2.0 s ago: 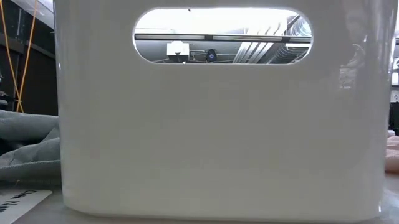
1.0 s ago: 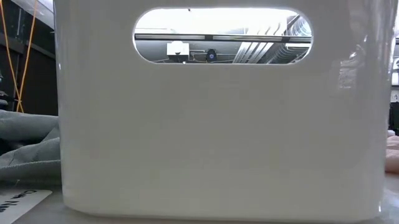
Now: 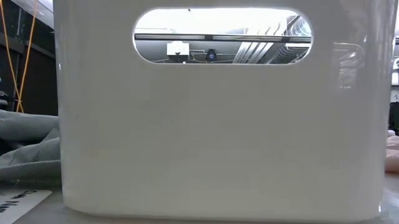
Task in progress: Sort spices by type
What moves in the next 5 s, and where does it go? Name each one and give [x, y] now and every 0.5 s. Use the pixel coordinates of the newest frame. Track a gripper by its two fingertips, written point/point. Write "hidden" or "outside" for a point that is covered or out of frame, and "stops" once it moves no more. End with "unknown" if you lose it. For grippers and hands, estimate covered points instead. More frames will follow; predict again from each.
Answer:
white plastic bin: [223, 98] [223, 98] [227, 100] [242, 109] stops
green spice container: hidden hidden [231, 69] [238, 96] hidden hidden hidden hidden hidden hidden hidden
right gripper: outside outside [239, 74]/[237, 77] [247, 97]/[243, 99] [247, 97]/[241, 100] [248, 84]/[247, 85] [263, 54]/[262, 58] [291, 57]/[287, 63] [298, 63]/[291, 68] [299, 67]/[290, 72] [299, 67]/[290, 72]

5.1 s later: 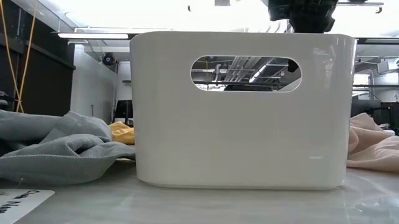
green spice container: hidden hidden hidden [195, 21] [195, 51] [195, 73] hidden hidden hidden hidden hidden
left gripper: outside outside outside [184, 22]/[193, 25] [185, 53]/[193, 54] [185, 76]/[195, 77] [186, 75]/[201, 79] [169, 67]/[181, 70] [149, 56]/[155, 59] [129, 46]/[129, 48] [117, 54]/[116, 56]
right gripper: [299, 67]/[290, 72] [299, 67]/[290, 72] [297, 68]/[288, 73] [313, 69]/[304, 73] [319, 69]/[310, 73] [319, 68]/[311, 73] [318, 68]/[309, 73] [318, 52]/[312, 60] [318, 31]/[316, 44] [319, 10]/[320, 28] [316, 8]/[318, 26]

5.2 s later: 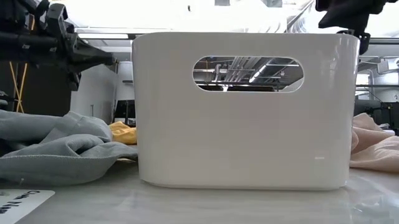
right gripper: [316, 8]/[319, 26] [343, 30]/[347, 47] [348, 29]/[349, 56] [353, 29]/[351, 64] stops

